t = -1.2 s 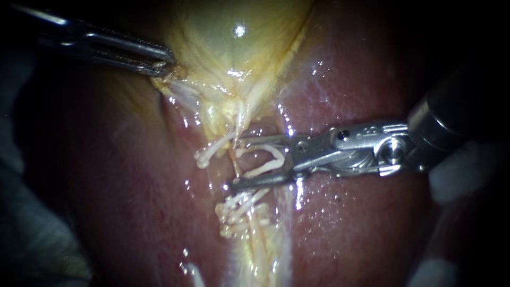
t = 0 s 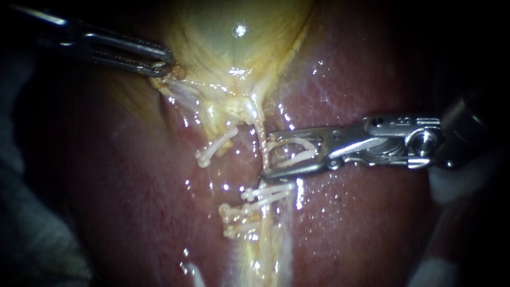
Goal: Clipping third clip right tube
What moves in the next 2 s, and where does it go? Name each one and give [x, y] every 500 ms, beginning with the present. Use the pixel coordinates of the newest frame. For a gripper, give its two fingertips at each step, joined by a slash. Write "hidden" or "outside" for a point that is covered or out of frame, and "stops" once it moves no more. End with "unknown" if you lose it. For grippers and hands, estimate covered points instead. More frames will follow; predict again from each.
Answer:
white surgical clip: [292, 153] [275, 153] [258, 152] [249, 147] [245, 140]
thin pale tube (cystic artery): [265, 161] [259, 162] [253, 163] stops
right gripper: [268, 136]/[261, 178] [250, 136]/[244, 176] [233, 137]/[228, 174] [222, 135]/[218, 165] [215, 133]/[212, 151]

